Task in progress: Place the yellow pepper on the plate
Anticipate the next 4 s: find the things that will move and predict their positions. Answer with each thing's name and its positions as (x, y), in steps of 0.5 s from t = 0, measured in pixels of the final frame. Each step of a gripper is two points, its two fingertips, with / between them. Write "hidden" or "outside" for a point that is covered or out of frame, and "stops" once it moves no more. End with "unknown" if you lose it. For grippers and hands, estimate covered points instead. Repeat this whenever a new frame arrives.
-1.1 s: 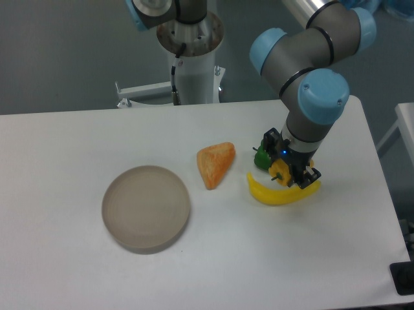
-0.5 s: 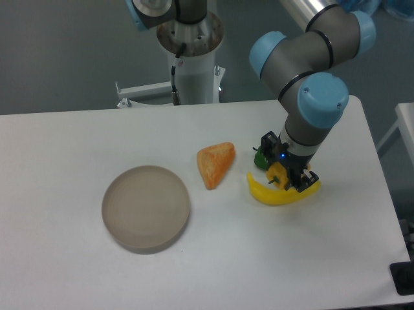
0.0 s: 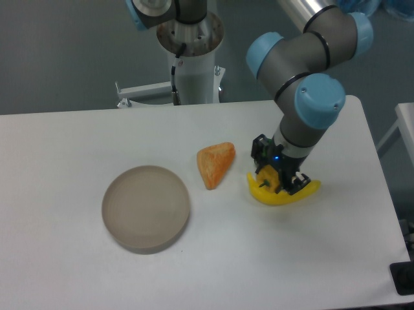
yellow pepper: (272, 176) (209, 179) (157, 185) (127, 195) stops
gripper: (275, 187)/(264, 176) (217, 190)/(206, 180) (152, 193)/(141, 185) (128, 206)/(114, 195) (135, 214)/(108, 192) (186, 209)/(156, 190) (230, 200)/(204, 175) (273, 174)/(248, 147) (275, 176)/(253, 147)

